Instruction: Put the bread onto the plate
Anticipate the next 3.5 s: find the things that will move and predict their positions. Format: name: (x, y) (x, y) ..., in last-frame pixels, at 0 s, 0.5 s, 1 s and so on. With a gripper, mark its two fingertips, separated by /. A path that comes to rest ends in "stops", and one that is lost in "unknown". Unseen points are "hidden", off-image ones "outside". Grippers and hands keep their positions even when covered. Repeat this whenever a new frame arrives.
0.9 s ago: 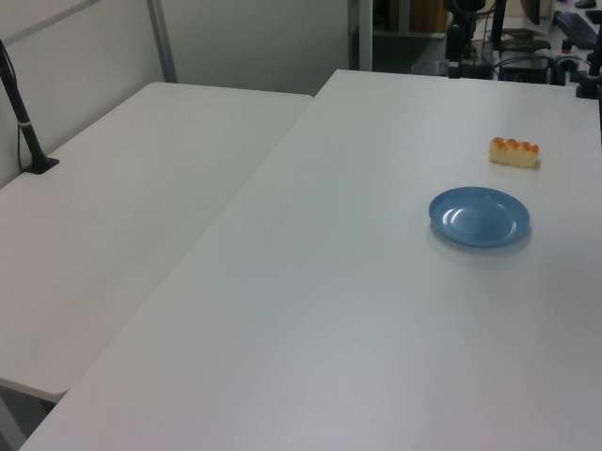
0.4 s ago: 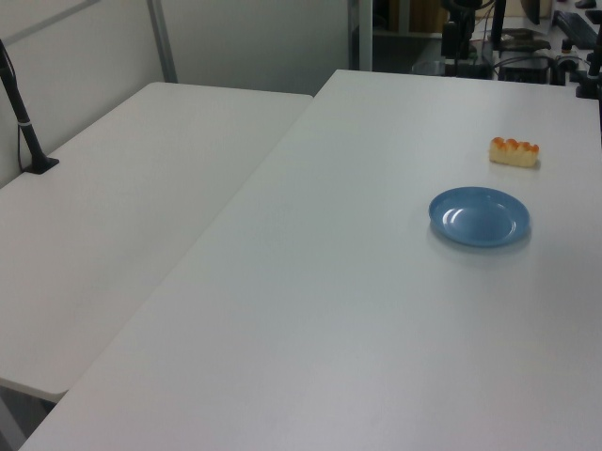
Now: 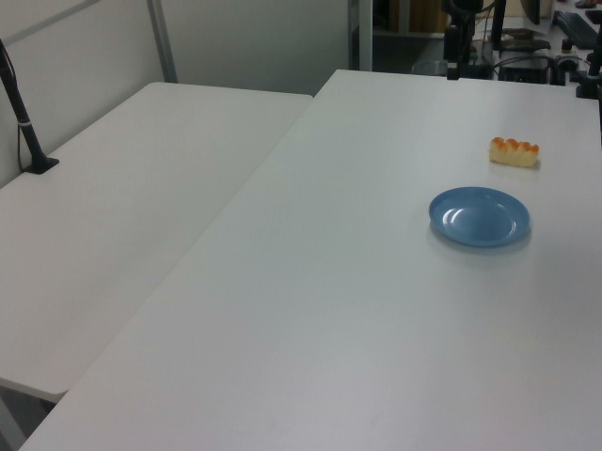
bread loaf: (514, 152) (514, 152) (513, 152) (510, 150) (482, 152) (451, 188) (462, 216) (463, 218)
gripper: (463, 63)/(454, 79) (483, 105)/(477, 125) (510, 121)/(503, 141) (515, 143)/(511, 160) (482, 138)/(480, 144) (449, 186)/(448, 194) (462, 186)/(459, 209) (443, 88)/(433, 109)

